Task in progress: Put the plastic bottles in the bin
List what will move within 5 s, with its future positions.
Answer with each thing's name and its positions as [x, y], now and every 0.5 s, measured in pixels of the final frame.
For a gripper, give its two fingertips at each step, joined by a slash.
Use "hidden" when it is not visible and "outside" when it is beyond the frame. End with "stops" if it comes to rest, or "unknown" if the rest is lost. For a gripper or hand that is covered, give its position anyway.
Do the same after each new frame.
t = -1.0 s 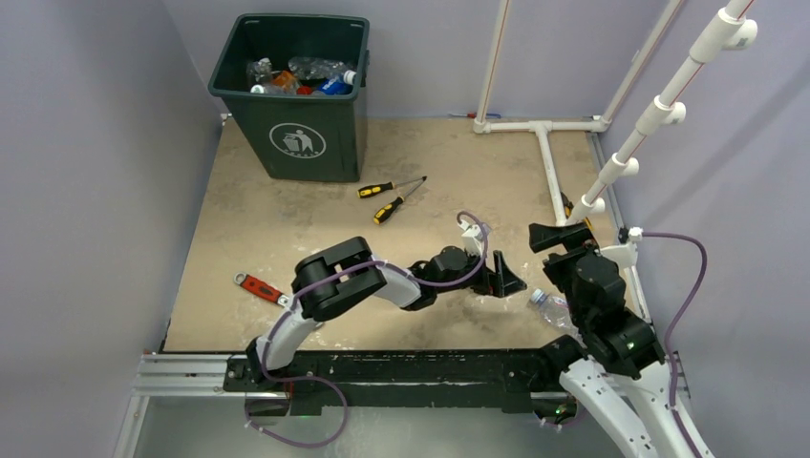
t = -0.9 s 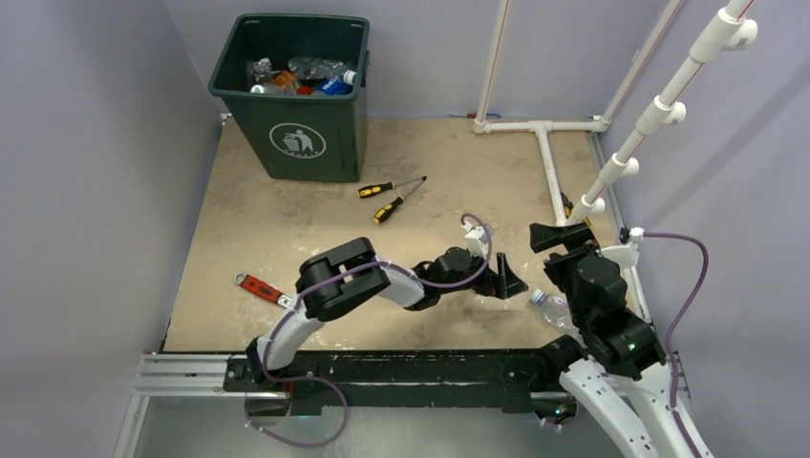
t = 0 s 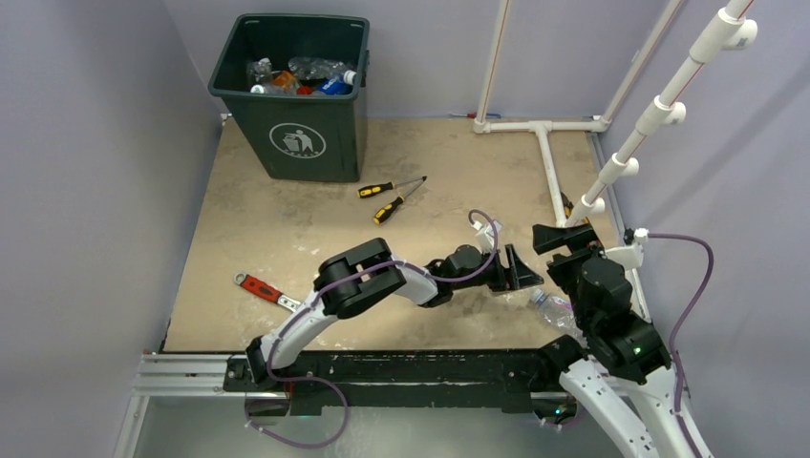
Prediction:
clear plastic bottle: [561, 315] [561, 315] [562, 316] [562, 315] [574, 300] [583, 290] hidden hidden [586, 286] [585, 285] [565, 273]
robot's left gripper: [524, 282]/[542, 281] [524, 289]/[543, 288] [529, 297]/[543, 296] [533, 295]/[544, 293] [530, 295]/[534, 295] [505, 283]/[510, 283] [454, 268]/[474, 268] [416, 274]/[441, 270] stops
robot's right gripper: [537, 225]/[556, 252] [537, 224]/[556, 251] [537, 224]/[556, 251] [538, 224]/[557, 251] [538, 224]/[557, 251] [541, 224]/[563, 253] [540, 252]/[557, 288] [558, 268]/[565, 307] [588, 266]/[590, 304] [586, 271]/[591, 303] [575, 266]/[579, 282]

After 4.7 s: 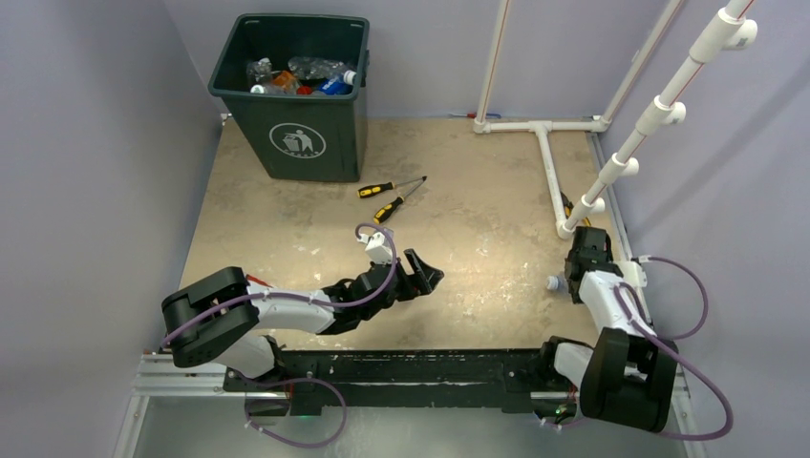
clear plastic bottle: [583, 283] [548, 263] [513, 243] [478, 223] [409, 234] [397, 233] [387, 234] [371, 178] [339, 132] [309, 93] [303, 77]
robot's left gripper: [418, 276]/[441, 272] [410, 265]/[432, 259] [378, 229]/[402, 225] [375, 220]/[404, 226] [361, 198]/[395, 217] [369, 205]/[399, 228] [396, 216]/[413, 229] [375, 153]/[386, 158] outside [260, 16]/outside [230, 84]/[269, 58]
robot's right gripper: [579, 271]/[584, 294] [554, 259]/[560, 274] [500, 260]/[510, 268] [468, 234]/[478, 229] [407, 253]/[416, 239] [398, 258]/[404, 240] [389, 262]/[396, 243] [397, 267]/[417, 227] [401, 259]/[426, 225] [404, 262]/[431, 232] [416, 236]/[451, 219]

